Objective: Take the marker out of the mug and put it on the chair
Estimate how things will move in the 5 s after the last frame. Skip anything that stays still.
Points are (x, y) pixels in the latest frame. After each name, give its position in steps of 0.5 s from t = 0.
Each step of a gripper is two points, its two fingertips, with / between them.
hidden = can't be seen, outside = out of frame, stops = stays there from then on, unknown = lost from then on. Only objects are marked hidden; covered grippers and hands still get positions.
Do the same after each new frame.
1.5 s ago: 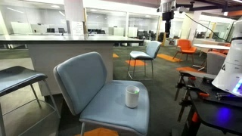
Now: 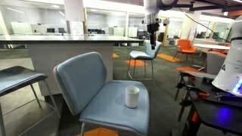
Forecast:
green marker: (132, 97) (132, 97) (132, 97) (132, 97) (132, 97) (132, 97) (132, 97) (132, 97) (132, 97) (133, 97) (133, 90)
gripper: (154, 46)/(153, 49) (142, 56)/(141, 60) (135, 67)/(134, 71) (135, 75)/(133, 79) (133, 82)/(132, 86) (131, 87)/(130, 90) (131, 90)/(130, 93) (133, 90)/(131, 94) (135, 93)/(134, 95) (135, 92)/(134, 94) (135, 85)/(135, 87)

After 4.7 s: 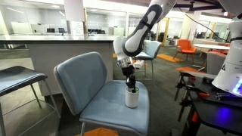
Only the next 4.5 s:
green marker: (133, 96) (133, 86) (129, 84) (123, 87) (117, 90) (115, 97) (116, 99) (116, 101) (118, 103) (124, 106)
gripper: (135, 91)/(134, 92) (135, 81)/(135, 82) (135, 71)/(135, 72) (128, 75)/(127, 76) (121, 87)/(120, 88) (118, 95)/(116, 97) (119, 99)/(117, 100) (118, 101)/(116, 103) (116, 104)/(113, 107) (114, 97)/(104, 105)

